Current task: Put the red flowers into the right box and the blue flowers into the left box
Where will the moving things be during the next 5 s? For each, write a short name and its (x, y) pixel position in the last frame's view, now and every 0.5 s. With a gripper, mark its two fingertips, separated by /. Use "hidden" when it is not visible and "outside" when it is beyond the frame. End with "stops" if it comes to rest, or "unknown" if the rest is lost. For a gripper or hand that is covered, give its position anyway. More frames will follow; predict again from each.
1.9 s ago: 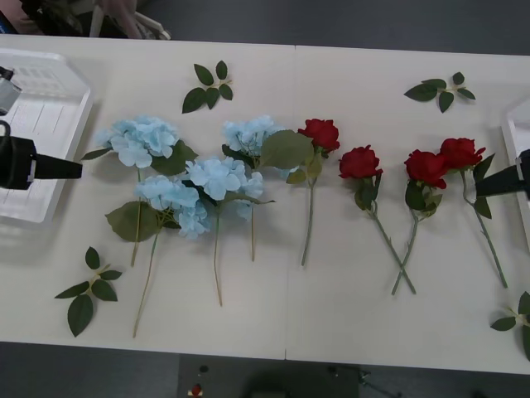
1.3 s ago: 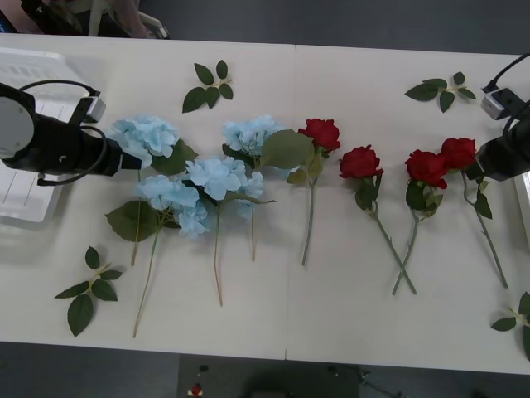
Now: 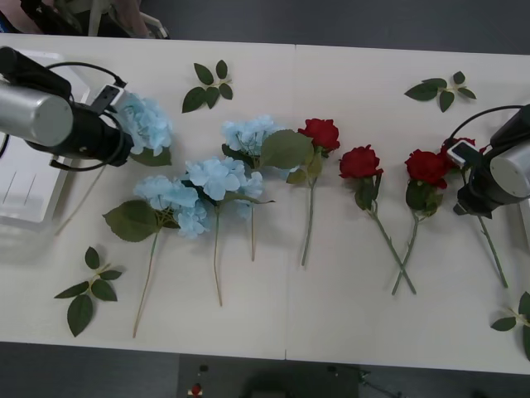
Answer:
blue hydrangea: (131, 139) (51, 125) (7, 125) (15, 140) (15, 141) stops
blue hydrangea: (159, 222) (159, 222) (159, 222) (159, 222) (161, 222) (167, 221) (173, 221) hidden hidden hidden hidden
red rose: (472, 184) (472, 185) (479, 168) (490, 141) hidden hidden (528, 158) hidden hidden hidden hidden
robot's left gripper: (126, 149)/(126, 148) outside outside (30, 134)/outside (152, 211)/(122, 202) (179, 250)/(151, 227) (184, 230)/(173, 221) (161, 215)/(160, 215) outside outside outside
robot's right gripper: (460, 209)/(495, 184) (465, 197)/(472, 192) (462, 192)/(462, 191) outside outside outside (502, 180)/outside (434, 196)/(471, 202) (399, 204)/(436, 208) (399, 211)/(435, 212) (421, 190)/(426, 190)

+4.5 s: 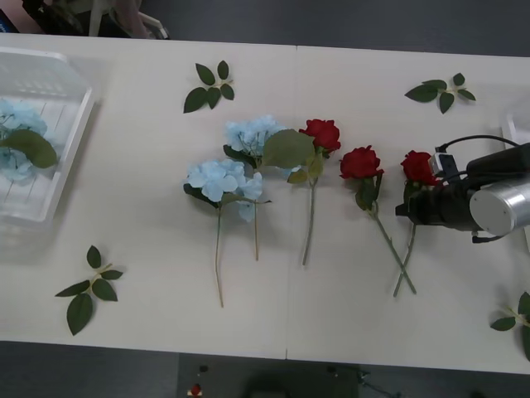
blue hydrangea: (220, 200) (220, 200) (221, 199) (223, 198) (226, 196) (183, 167) (109, 119) (47, 91) (4, 90) (16, 93) (16, 93)
blue hydrangea: (263, 159) (263, 159) (263, 159) (264, 158) (265, 158) (267, 155) (270, 152) stops
red rose: (420, 197) (427, 195) (433, 192) hidden hidden hidden hidden hidden hidden hidden hidden
robot's left gripper: outside outside (24, 168)/outside (163, 188)/(125, 182) (245, 208)/(207, 197) (246, 188)/(224, 181) (206, 172)/(205, 172) outside outside outside (113, 100)/(73, 91)
robot's right gripper: (399, 211)/(435, 212) (421, 190)/(426, 190) (447, 169)/(447, 169) outside outside outside (515, 144)/outside (423, 195)/(461, 193) (372, 204)/(405, 199) (354, 195)/(385, 192) (362, 180)/(366, 180)

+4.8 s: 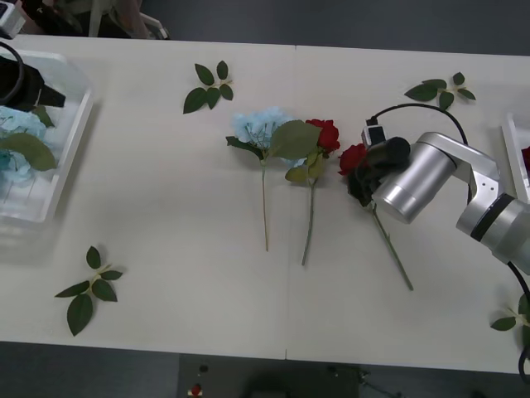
blue hydrangea: (272, 150) (272, 150) (272, 150) (277, 150) (246, 132) (139, 132) (10, 152) (14, 160) (18, 168) (19, 173) (18, 174)
red rose: (367, 190) (377, 187) (528, 93) hidden hidden hidden hidden hidden hidden hidden hidden
robot's left gripper: (56, 99)/(14, 87) (230, 138)/(194, 129) (281, 173)/(246, 167) (285, 166)/(270, 163) (273, 168)/(273, 168) (100, 106)/(100, 105) outside outside (9, 138)/outside (183, 149)/(165, 118) (213, 214)/(198, 168)
robot's right gripper: (358, 182)/(375, 180) (373, 178)/(374, 178) outside outside outside (521, 143)/outside (436, 189)/(474, 194) (343, 190)/(375, 193) (310, 169)/(339, 174) (291, 170)/(319, 175) (298, 172)/(311, 174)

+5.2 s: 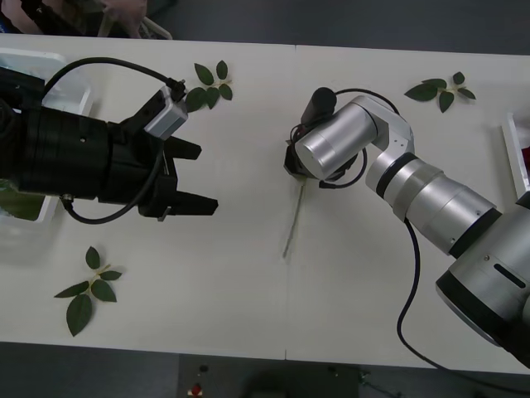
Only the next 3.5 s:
red rose: (305, 161) (370, 124) hidden hidden hidden hidden hidden hidden
robot's left gripper: (212, 205)/(198, 157) (231, 186)/(214, 137) stops
robot's right gripper: (306, 168)/(306, 169) (365, 138)/(366, 138) outside outside outside (488, 110)/(515, 93) (449, 162)/(457, 128) (432, 208)/(431, 160)

